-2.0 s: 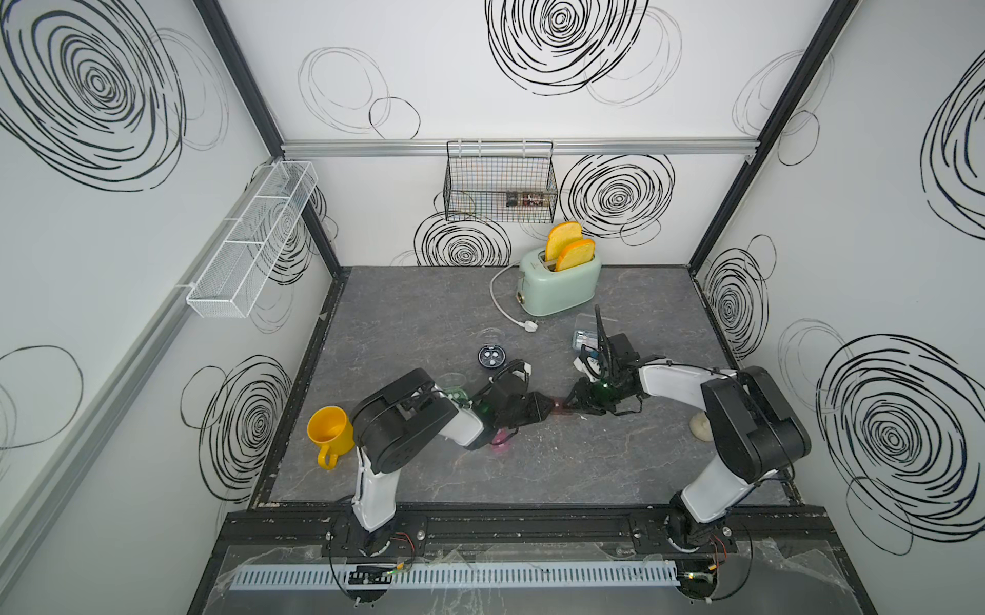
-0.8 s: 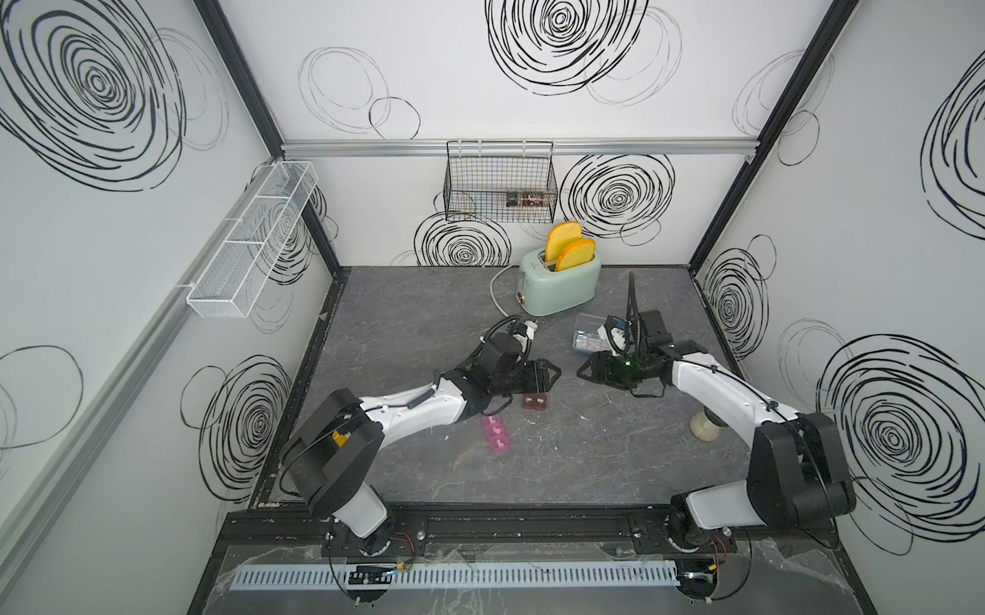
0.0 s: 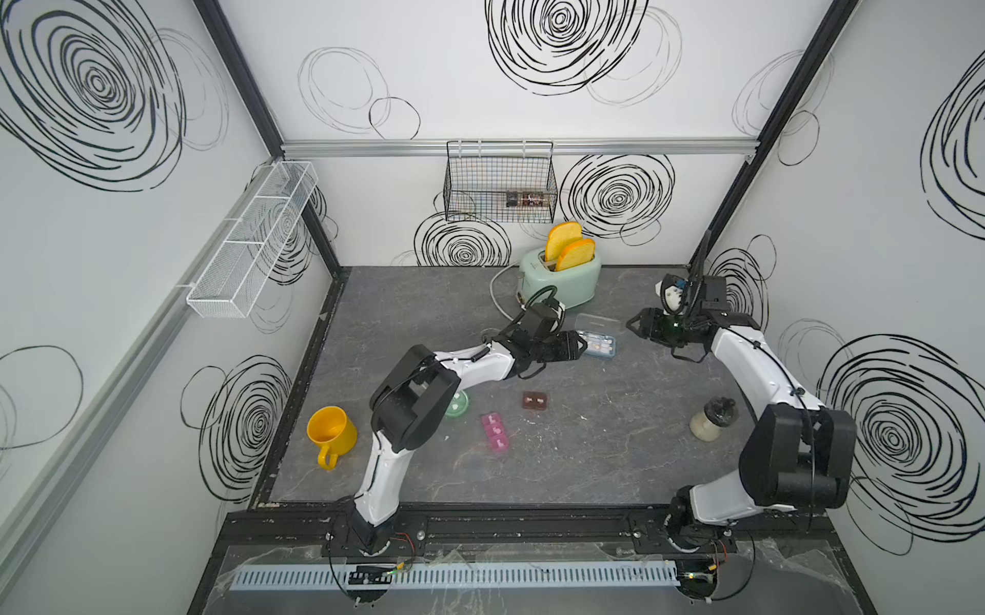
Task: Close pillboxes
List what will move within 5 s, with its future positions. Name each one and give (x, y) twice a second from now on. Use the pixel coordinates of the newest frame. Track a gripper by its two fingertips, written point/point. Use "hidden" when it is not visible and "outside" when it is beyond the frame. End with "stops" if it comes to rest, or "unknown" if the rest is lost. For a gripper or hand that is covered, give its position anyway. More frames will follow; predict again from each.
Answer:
right gripper: (628, 327)/(626, 321) (625, 311)/(623, 304) (615, 307)/(614, 302) (605, 318)/(605, 313) (602, 324)/(602, 319) (600, 327)/(600, 322) (599, 326)/(599, 321) (602, 323)/(602, 319) (600, 327)/(600, 322) (598, 336)/(598, 330) (597, 343)/(597, 337)

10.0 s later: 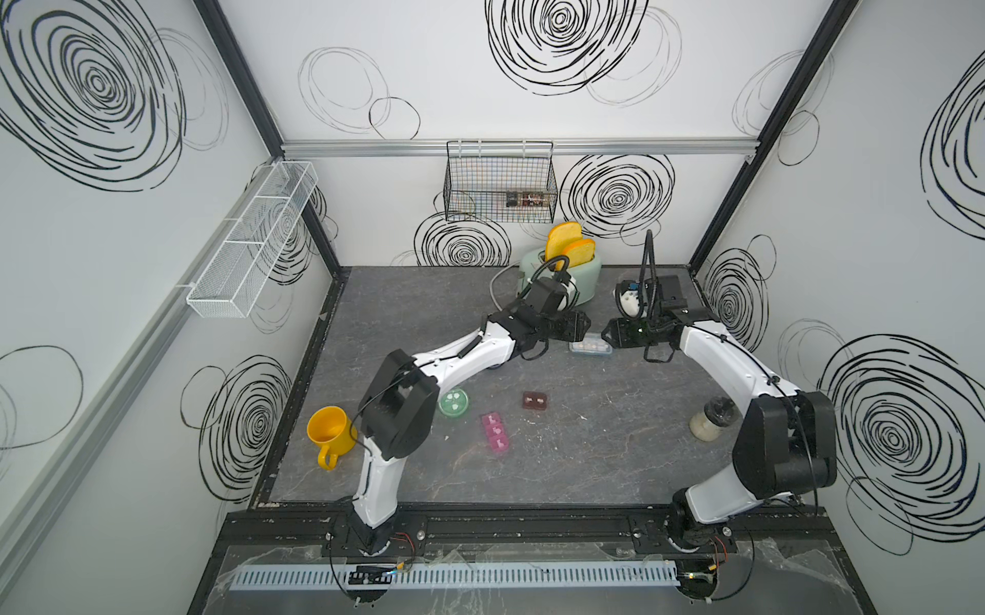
left gripper: (589, 326)/(588, 320) (505, 300)/(503, 292) (489, 324)/(488, 317) (474, 349)/(473, 343) (478, 353)/(477, 346) (482, 356)/(482, 350) (485, 358)/(485, 352) (486, 357)/(486, 351) (486, 356)/(486, 350) (486, 353)/(485, 347) (489, 340)/(487, 334)
right gripper: (603, 338)/(602, 332) (552, 354)/(549, 349) (529, 341)/(527, 336) (505, 327)/(505, 323) (501, 329)/(501, 324) (497, 330)/(497, 325) (493, 332)/(493, 327) (492, 335)/(492, 331) (497, 337)/(497, 332) (499, 332)/(499, 327) (509, 343)/(507, 338)

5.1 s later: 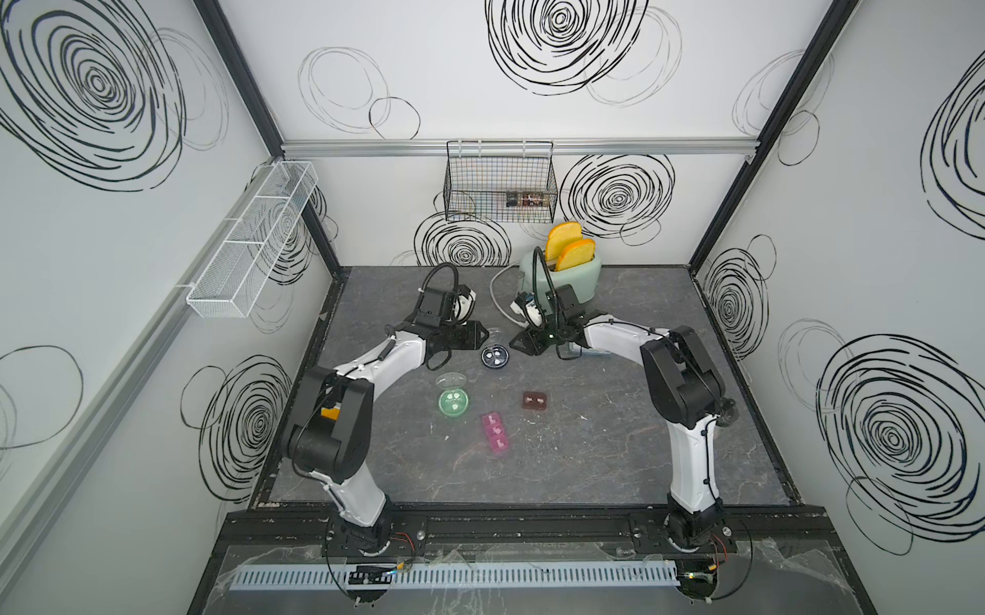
left gripper: (489, 337)/(488, 331) (491, 332)/(489, 326) (492, 328)/(490, 321) (492, 326)/(491, 319) (495, 328)/(494, 320) (500, 332)/(499, 325) (502, 339)/(501, 333) (505, 349)/(504, 342) (501, 353)/(500, 346) (496, 356)/(494, 350) (497, 362)/(495, 355)
right gripper: (511, 346)/(509, 341) (508, 358)/(506, 353) (505, 371)/(502, 364) (503, 376)/(500, 369) (503, 375)/(499, 367) (503, 373)/(499, 365) (504, 372)/(500, 364) (513, 366)/(511, 358) (511, 366)/(508, 359) (503, 371)/(500, 364) (504, 371)/(501, 364)

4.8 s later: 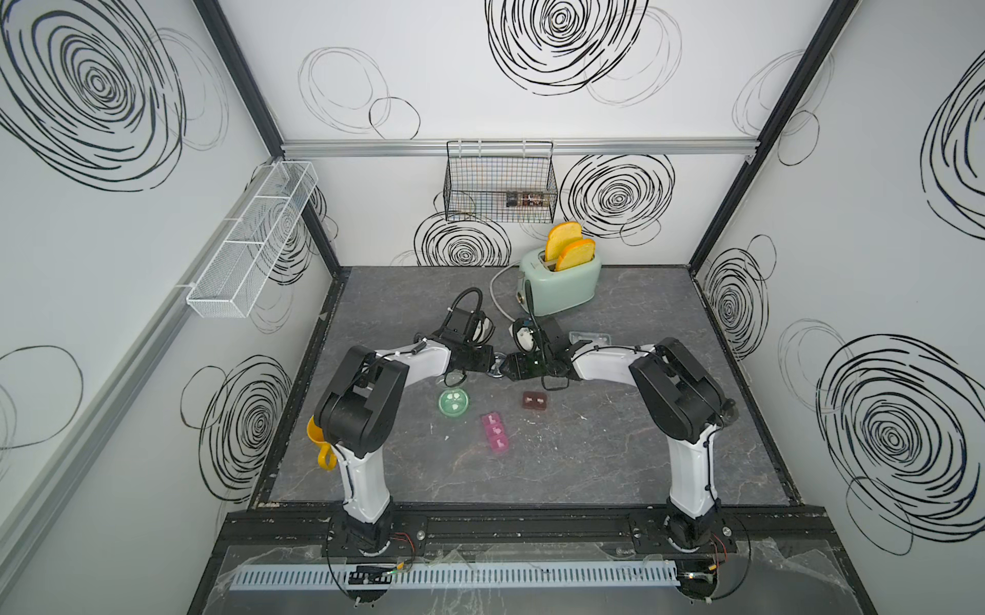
left gripper: (496, 361)/(494, 355) (498, 362)/(496, 355) (500, 363)/(498, 355) (483, 320)/(481, 312) (436, 353)/(433, 344) (436, 407)/(431, 399) (443, 414)/(438, 406) (446, 414)/(441, 407) (445, 415)/(440, 407) (449, 414)/(443, 406) (449, 408)/(443, 401)
right gripper: (503, 371)/(500, 364) (505, 371)/(502, 364) (506, 371)/(503, 364) (519, 348)/(516, 341) (506, 350)/(504, 344) (474, 358)/(472, 353) (459, 365)/(458, 360) (454, 372)/(454, 367) (451, 372)/(451, 367) (453, 380)/(453, 375) (454, 380)/(454, 375)

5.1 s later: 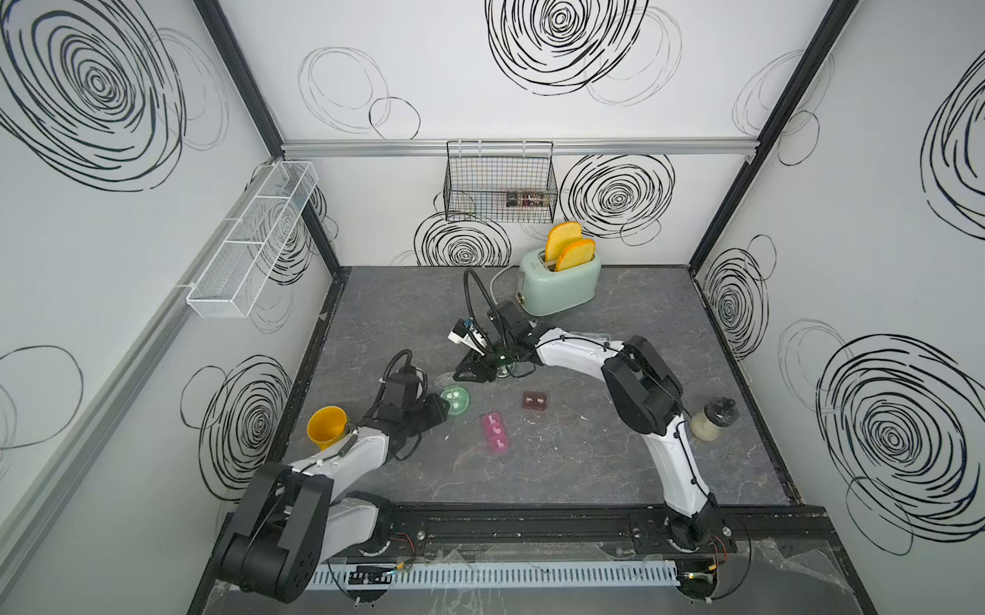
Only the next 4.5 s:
green round pillbox: (454, 397) (456, 397) (456, 397) (454, 396) (453, 395) (454, 394) (464, 394) (471, 394) stops
right gripper: (454, 380)/(454, 375) (462, 380)/(462, 375) (458, 376)/(458, 372) (453, 377)/(453, 372) (454, 378)/(454, 373) (458, 377)/(458, 372) (470, 361)/(469, 356) (471, 364)/(471, 360) (473, 372)/(471, 367) (473, 379)/(473, 375)

